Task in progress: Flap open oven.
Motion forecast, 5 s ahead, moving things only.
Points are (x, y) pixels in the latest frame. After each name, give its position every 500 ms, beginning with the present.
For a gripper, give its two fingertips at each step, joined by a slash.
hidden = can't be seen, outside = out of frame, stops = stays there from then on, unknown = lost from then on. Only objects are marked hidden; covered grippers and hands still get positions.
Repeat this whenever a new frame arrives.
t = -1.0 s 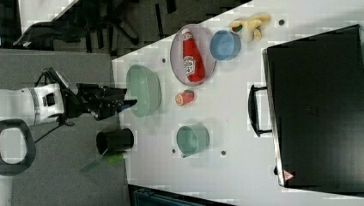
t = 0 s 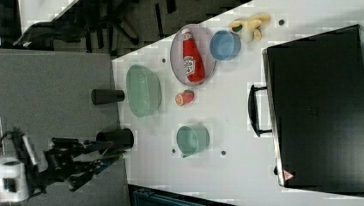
oven door with black handle: (268, 109) (268, 109) (268, 109) (268, 109) (268, 109) (268, 109) (268, 109) (267, 109) (262, 109) (258, 109) (257, 108)
robot gripper: (123, 156)/(113, 143) (141, 148)/(136, 141) (162, 133)/(158, 129) (193, 130)/(189, 126) (230, 126)/(225, 122) (253, 123)/(248, 120) (263, 121)/(258, 118) (267, 118)/(263, 116) (255, 115)/(252, 113) (244, 112)/(242, 110) (245, 114)/(243, 113)

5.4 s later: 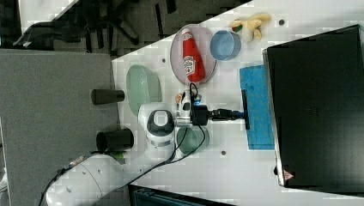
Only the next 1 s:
robot gripper: (246, 116)/(243, 114) (228, 108)/(226, 106) (211, 100)/(208, 97)

